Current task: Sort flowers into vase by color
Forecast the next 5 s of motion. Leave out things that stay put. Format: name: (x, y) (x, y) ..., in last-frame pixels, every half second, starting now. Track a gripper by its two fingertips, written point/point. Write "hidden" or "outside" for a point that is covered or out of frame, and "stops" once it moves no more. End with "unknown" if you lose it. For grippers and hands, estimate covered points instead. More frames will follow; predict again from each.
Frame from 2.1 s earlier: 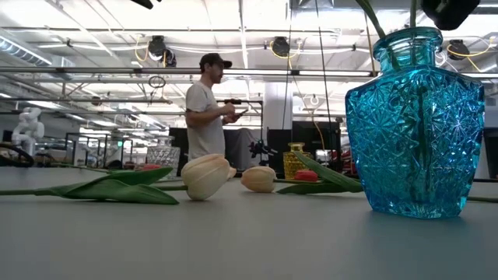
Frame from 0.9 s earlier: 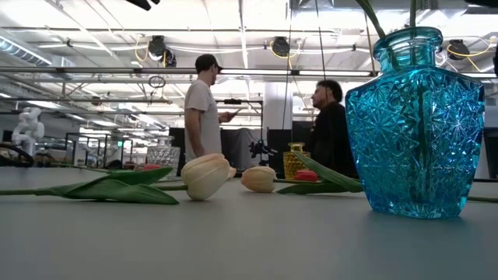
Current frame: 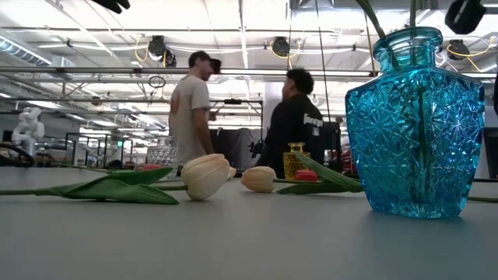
robot's left gripper: (121, 14)/(128, 9) (104, 25)/(110, 21) (103, 58)/(110, 54) (106, 61)/(113, 56) stops
robot's right gripper: outside outside (430, 24)/(430, 24) (472, 37)/(472, 37) outside outside outside outside outside outside outside

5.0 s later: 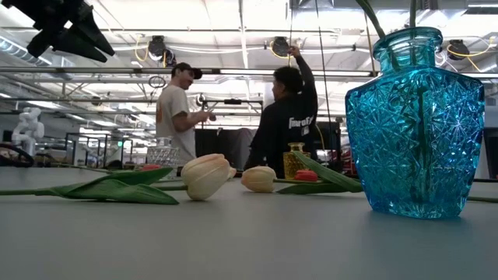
red tulip with green leaves: hidden hidden hidden hidden hidden (493, 150) (489, 100) (464, 52) (432, 31) (396, 11) (359, 7)
robot's right gripper: outside outside outside outside outside outside outside (495, 44)/(495, 44) (436, 36)/(436, 36) (392, 18)/(392, 18) outside

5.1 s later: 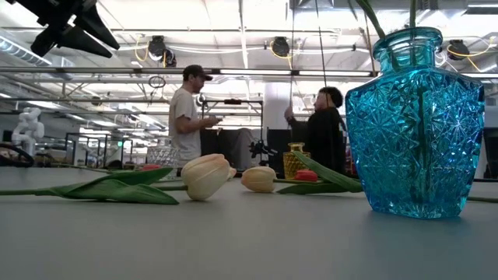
red tulip with green leaves: (352, 8) (320, 14) (279, 13) (268, 9) (264, 12) (263, 16) (257, 19) (256, 19) (257, 19) stops
robot's left gripper: (113, 57)/(120, 49) (114, 57)/(121, 49) (134, 13)/(138, 3) outside outside outside outside outside outside stops

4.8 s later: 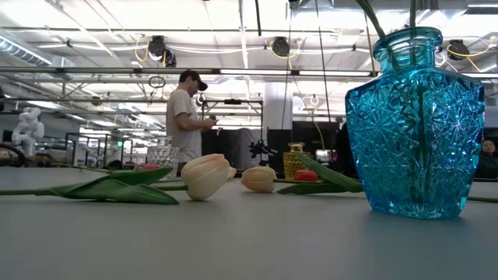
red tulip with green leaves: (258, 16) (258, 15) (257, 15) (253, 18) (232, 24) (194, 27) (163, 27) (162, 42) (169, 59) (176, 72) (177, 79)
robot's left gripper: outside outside outside outside outside outside (164, 3)/(164, 3) (166, 22)/(166, 22) (174, 42)/(174, 42) (181, 49)/(181, 49) (184, 55)/(185, 55)

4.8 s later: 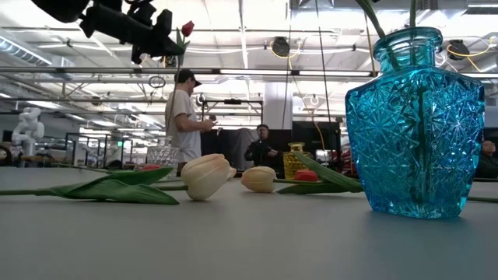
red tulip with green leaves: (177, 76) (178, 83) (178, 88) (178, 91) (179, 97) (179, 101) (178, 107) (176, 110) stops
robot's left gripper: (183, 53)/(184, 53) (184, 59)/(184, 58) (183, 66)/(183, 66) (183, 66)/(183, 66) (188, 72)/(188, 71) (189, 73)/(189, 73) (185, 84)/(185, 83) (184, 87)/(184, 86) (182, 89)/(184, 87) (182, 90)/(184, 87) (180, 85)/(183, 81)

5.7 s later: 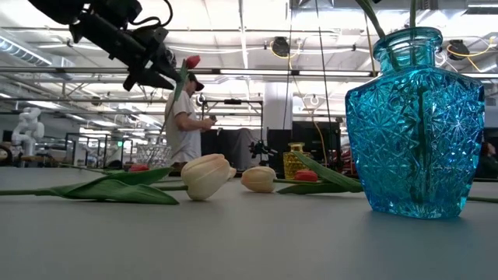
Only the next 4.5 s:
robot's left gripper: (175, 88)/(181, 80) (156, 74)/(162, 65) (123, 65)/(126, 57) (92, 80)/(86, 76) (99, 101)/(89, 100) (113, 116)/(104, 115) (108, 137)/(96, 138) (113, 148)/(101, 150) (119, 161)/(107, 163) (121, 166)/(110, 169)

